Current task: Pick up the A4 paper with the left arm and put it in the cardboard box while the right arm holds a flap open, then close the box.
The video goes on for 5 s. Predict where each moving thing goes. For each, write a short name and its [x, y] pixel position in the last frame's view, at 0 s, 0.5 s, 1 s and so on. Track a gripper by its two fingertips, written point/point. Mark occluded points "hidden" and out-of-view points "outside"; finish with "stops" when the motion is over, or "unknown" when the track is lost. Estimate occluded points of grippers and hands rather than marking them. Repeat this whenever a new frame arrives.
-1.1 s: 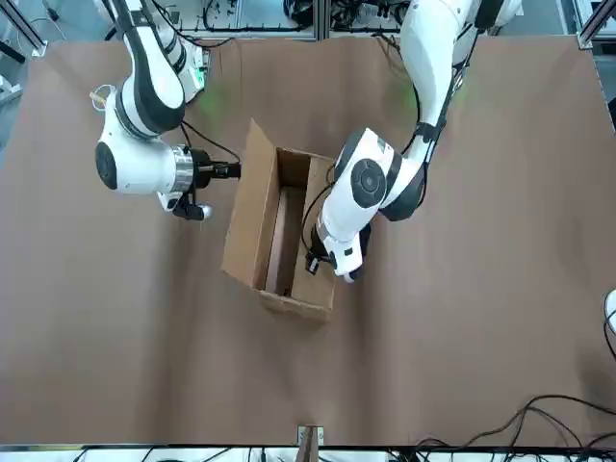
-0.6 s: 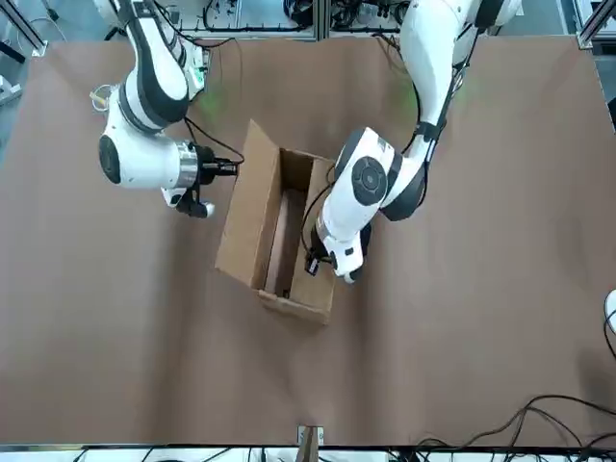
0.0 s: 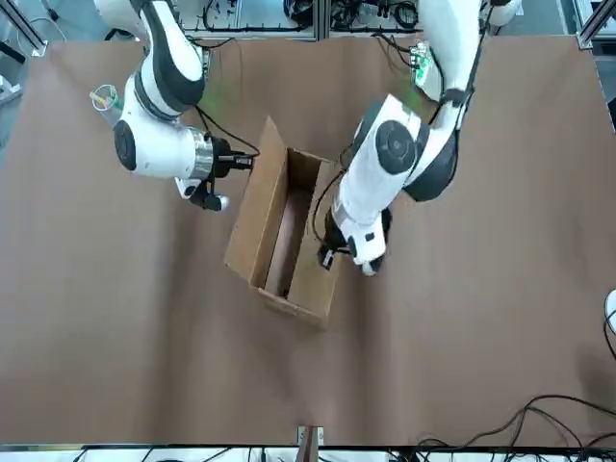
brown cardboard box: [291, 232] [300, 236] stops
left gripper: [255, 159]/[254, 167] [273, 157]/[271, 164] [294, 167]/[291, 174] [296, 171]/[293, 179] [298, 176]/[296, 184] [299, 178]/[296, 186] [299, 179]/[296, 187] [299, 180]/[296, 188] [295, 182]/[292, 190] [290, 184]/[287, 192] [237, 193]/[234, 202]
right gripper: [321, 265]/[329, 269] [381, 276]/[395, 283] [479, 281]/[492, 293] [504, 234]/[513, 245] [529, 187]/[534, 198] [529, 177]/[533, 188] [513, 192]/[516, 202] [497, 206]/[499, 217] [494, 209]/[496, 220] stops

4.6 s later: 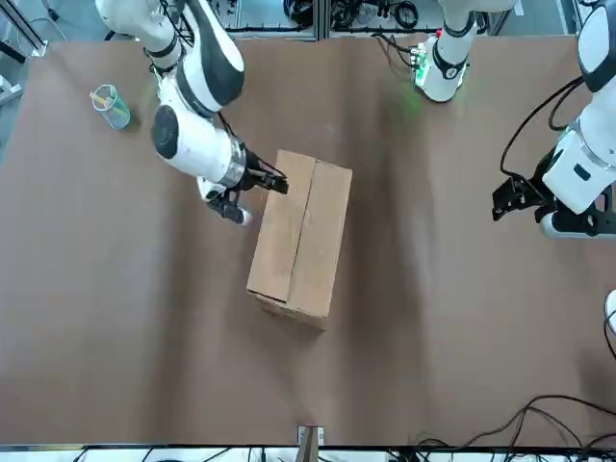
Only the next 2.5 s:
left gripper: [289, 185]/[286, 193] [224, 196]/[221, 205] [153, 206]/[149, 216] [73, 214]/[70, 224] [67, 218]/[64, 227] [63, 220]/[60, 230]

